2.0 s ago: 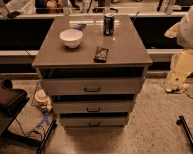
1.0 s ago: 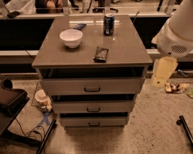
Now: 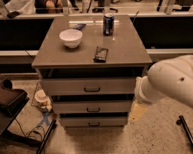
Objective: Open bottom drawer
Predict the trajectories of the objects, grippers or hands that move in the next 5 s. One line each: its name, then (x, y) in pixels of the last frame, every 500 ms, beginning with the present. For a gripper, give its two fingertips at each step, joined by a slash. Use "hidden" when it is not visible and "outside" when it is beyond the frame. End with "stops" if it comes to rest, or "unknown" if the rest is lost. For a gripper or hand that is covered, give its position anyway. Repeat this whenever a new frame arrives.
robot gripper with yellow fingers: (137, 79)/(131, 121) (134, 79)/(127, 122) (131, 84)/(124, 127) (124, 100)/(118, 141) (117, 111)/(114, 150) (111, 116)/(108, 153) (101, 120)/(100, 152) (95, 121)/(95, 151) (93, 122)/(93, 150) (94, 122)/(93, 149) (93, 122)/(91, 149)

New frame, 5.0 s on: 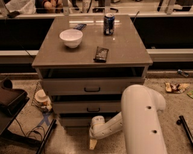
grey bottom drawer with black handle: (94, 120) (94, 120) (94, 120) (94, 120) (94, 122) (94, 123) (94, 124) (94, 125) stops
robot gripper with yellow fingers: (93, 122)/(91, 149) (93, 122)/(91, 148) (93, 122)/(90, 147) (93, 123)/(90, 145) (93, 125)/(91, 141) (93, 128)/(91, 137) (93, 131)/(92, 136) (93, 132)/(92, 137) (93, 133)/(93, 138) (93, 134)/(93, 139) (93, 134)/(93, 139)

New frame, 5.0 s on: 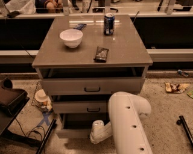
robot gripper with yellow fingers: (93, 134)/(93, 139) (94, 135)/(94, 140) (94, 136)/(94, 141) (96, 137)/(96, 142) (101, 139)/(101, 144) (107, 141)/(108, 146) (117, 138)/(117, 144) (113, 134)/(113, 140) (108, 127)/(109, 132) (104, 121)/(104, 125) (102, 121)/(103, 126)

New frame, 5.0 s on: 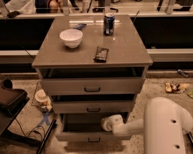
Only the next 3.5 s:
grey bottom drawer with black handle: (94, 128) (94, 128) (94, 129) (94, 132) (94, 134) (94, 136) (94, 138) (94, 138)
robot gripper with yellow fingers: (102, 121)/(103, 126) (100, 122)/(101, 127) (100, 125)/(101, 129) (101, 128)/(101, 132) (101, 132)/(102, 135) (104, 138)/(106, 141) (108, 143)/(109, 147) (108, 143)/(109, 147)

